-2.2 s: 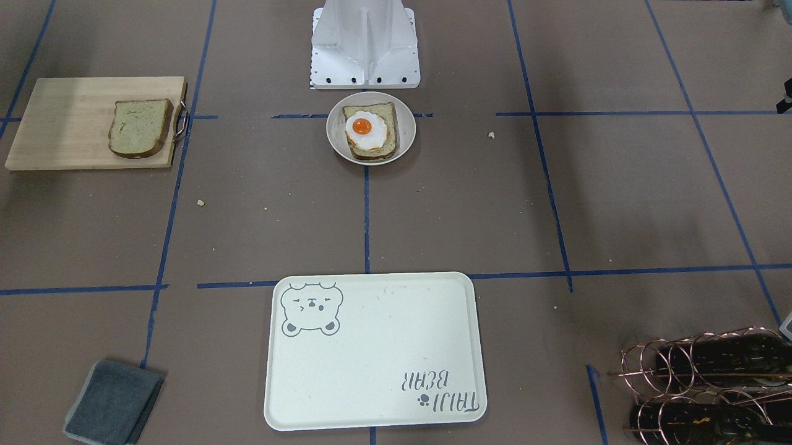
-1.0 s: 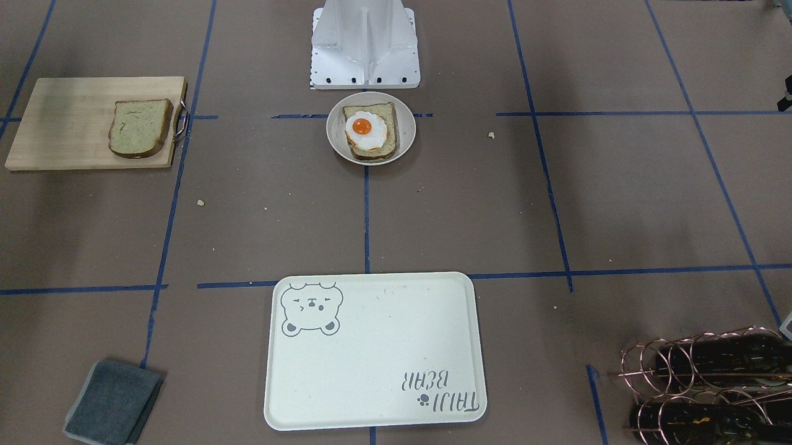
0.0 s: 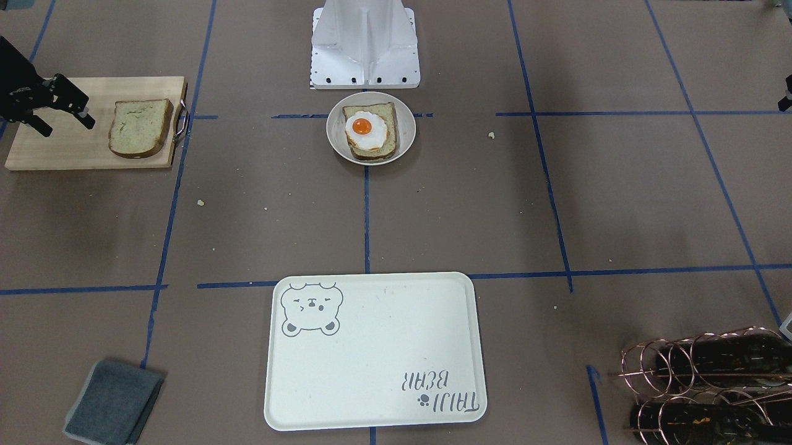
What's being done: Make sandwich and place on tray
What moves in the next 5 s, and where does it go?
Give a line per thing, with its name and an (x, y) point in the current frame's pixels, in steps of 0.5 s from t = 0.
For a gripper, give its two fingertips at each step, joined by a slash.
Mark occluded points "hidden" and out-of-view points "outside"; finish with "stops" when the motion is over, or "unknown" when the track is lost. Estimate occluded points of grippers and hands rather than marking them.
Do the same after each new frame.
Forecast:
plain bread slice: (140, 127) (140, 127) (140, 127) (140, 127) (140, 127) (143, 127) (191, 117) (241, 111) (299, 113) (357, 115) (370, 118)
robot's right gripper: (112, 131)/(76, 137) (126, 132)/(98, 136) (123, 134)/(99, 137) (125, 134)/(104, 137) (125, 135)/(111, 137) (124, 133)/(122, 133) (149, 114)/(147, 114) (221, 112)/(220, 113) (319, 109)/(317, 110) (349, 118)/(347, 119) (352, 124)/(345, 127)

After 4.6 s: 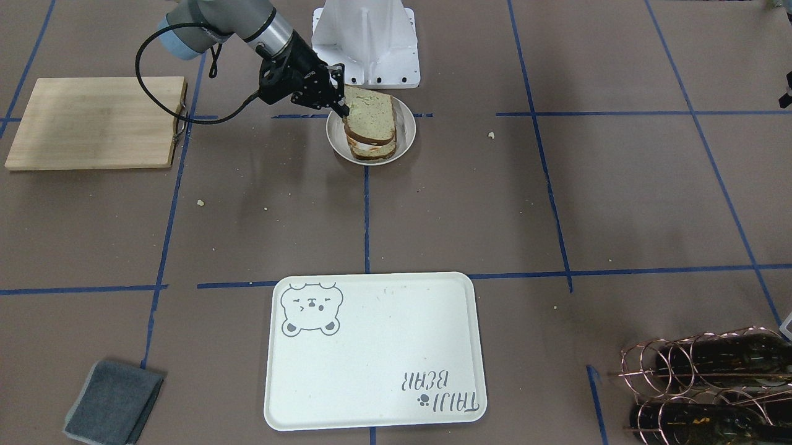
robot's left gripper: outside/(783, 105) outside/(783, 106) outside/(786, 108) outside outside/(774, 130) (682, 156)/(638, 120) (535, 140)/(498, 119) (462, 128)/(432, 118) (428, 137)/(406, 133) (422, 137)/(406, 133) (413, 133)/(412, 132)
robot's right gripper: (350, 120)/(349, 121) (352, 125)/(342, 129) (327, 136)/(290, 143) (229, 177)/(180, 182) (57, 180)/outside outside outside outside stops

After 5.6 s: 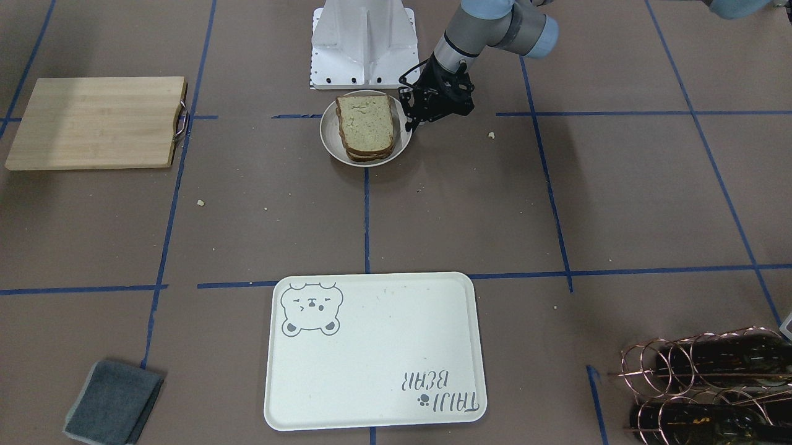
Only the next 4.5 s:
plain bread slice: (365, 124) (367, 212) (369, 297) (380, 321) (387, 336) stops
round white plate: (365, 129) (367, 217) (369, 303) (375, 324) (379, 337) stops
bread slice with fried egg: (365, 131) (367, 220) (369, 305) (376, 325) (380, 337) stops
robot's left gripper: (409, 132)/(408, 131) (418, 197)/(416, 197) (427, 307)/(425, 306) (433, 337)/(430, 336) (484, 320)/(438, 307) (603, 254)/(549, 234) (774, 192)/(720, 172) outside/(774, 128) outside outside

